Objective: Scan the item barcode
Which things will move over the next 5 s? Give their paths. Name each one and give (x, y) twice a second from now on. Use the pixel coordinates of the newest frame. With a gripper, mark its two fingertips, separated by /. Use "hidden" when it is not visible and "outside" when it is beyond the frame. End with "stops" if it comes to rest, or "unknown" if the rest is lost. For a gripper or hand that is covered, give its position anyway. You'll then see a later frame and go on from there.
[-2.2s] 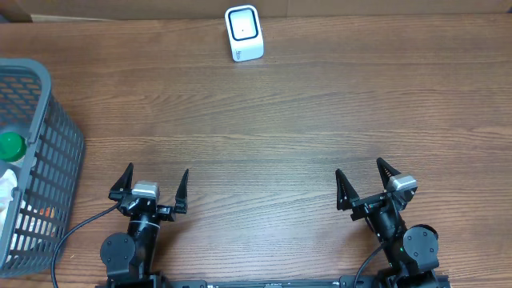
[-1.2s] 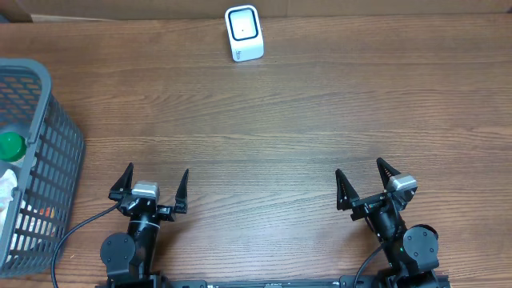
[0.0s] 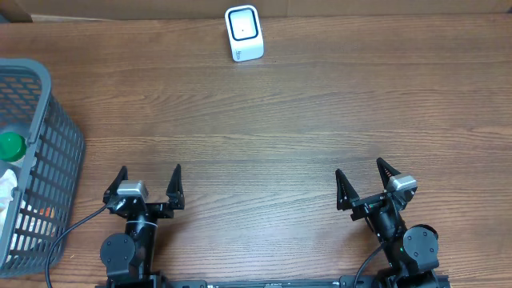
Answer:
robot's left gripper: (130, 171)/(172, 169) (118, 150)/(165, 150) (108, 85)/(158, 80) (88, 96)/(130, 78) outside outside outside outside outside outside (180, 100)/(180, 100)

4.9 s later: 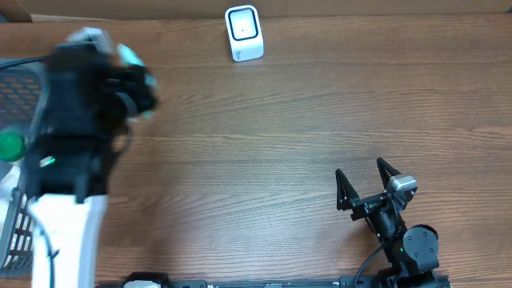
teal wipes packet: (136, 79) (231, 139) (247, 142) stops
beige and brown snack pouch: (6, 203) (6, 203) (6, 203) (6, 203) (6, 203) (6, 203) (4, 202) (2, 200) hidden (75, 116) (200, 120)
robot's left gripper: (144, 78)/(144, 78) (233, 138)/(233, 138) (235, 115)/(264, 117) outside/(22, 107) outside/(4, 174) (6, 215)/(30, 192) (8, 232)/(28, 215) (8, 228)/(8, 227) outside (63, 59)/(63, 59) (216, 130)/(216, 130)

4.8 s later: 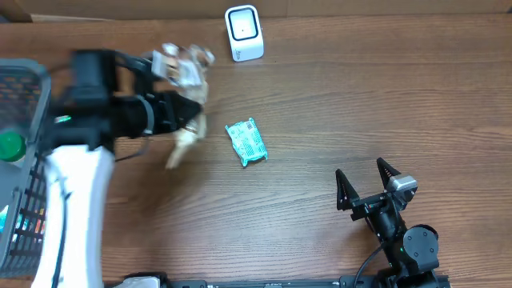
beige and brown snack pouch: (187, 102) (219, 146) (214, 156) (210, 164) stops
small teal tissue pack: (10, 222) (10, 222) (10, 222) (10, 222) hidden hidden hidden hidden hidden (136, 86) (159, 129)
robot's left gripper: (196, 112)/(196, 112) (221, 148)/(222, 147) (201, 173)/(221, 153) (128, 128)/(170, 111) outside/(8, 96) outside/(2, 190) (0, 234)/(16, 215) (15, 233)/(25, 222) (9, 214)/(9, 213) (45, 94)/(45, 94) (172, 147)/(172, 147)

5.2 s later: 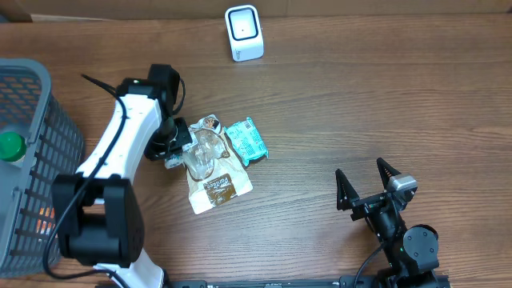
teal wipes packet: (247, 142) (261, 140) (270, 141) stops
beige and brown snack pouch: (210, 164) (232, 159) (239, 158) stops
small teal tissue pack: (172, 153) (207, 145) (212, 141) stops
small orange tissue pack: (49, 221) (49, 221) (49, 221) (49, 221) (49, 221) (49, 221) (49, 221) (48, 221) (37, 219) hidden (209, 122)
robot's left gripper: (173, 158)/(173, 158) (208, 150)/(208, 150) (218, 149)/(226, 147) (182, 94)/(228, 88) outside outside (16, 230)/(34, 199) (44, 228)/(59, 206) (52, 220)/(52, 220) outside (208, 99)/(208, 99)

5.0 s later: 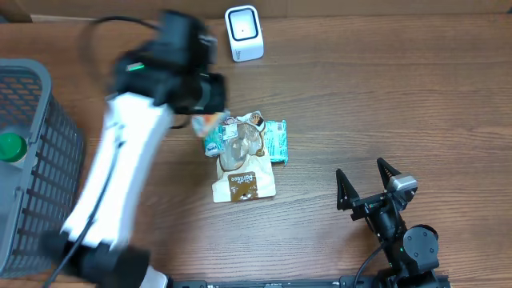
small orange tissue pack: (209, 122) (258, 140) (276, 139) (294, 139) (309, 138) stops
robot's left gripper: (217, 102)/(217, 102) (266, 131)/(266, 131) (290, 131)/(324, 136) (168, 47)/(220, 36) outside/(3, 94) outside/(10, 117) outside/(22, 129) outside/(25, 141) (2, 158)/(27, 143) (6, 156)/(26, 143) outside

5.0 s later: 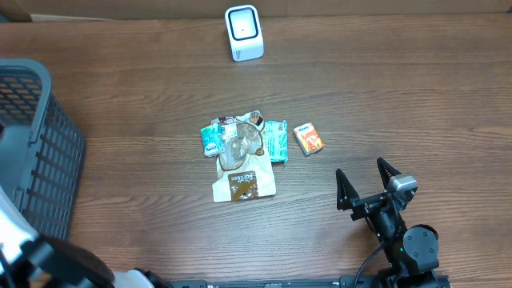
jar with green lid: hidden (10, 70) (144, 116) (181, 134) (185, 141) stops
robot's left gripper: outside outside (141, 114)/(162, 106) (171, 130)/(189, 126) (170, 138)/(199, 131) (146, 101)/(189, 90) (14, 143)/(73, 119) outside/(27, 140) stops
robot's right gripper: (339, 171)/(378, 160) (339, 171)/(378, 160) (339, 171)/(378, 160) (339, 171)/(378, 160) (339, 171)/(378, 160) (339, 171)/(378, 160) (339, 171)/(378, 160) (339, 171)/(378, 160) (339, 171)/(378, 160) (328, 180)/(362, 164) (327, 176)/(360, 158)

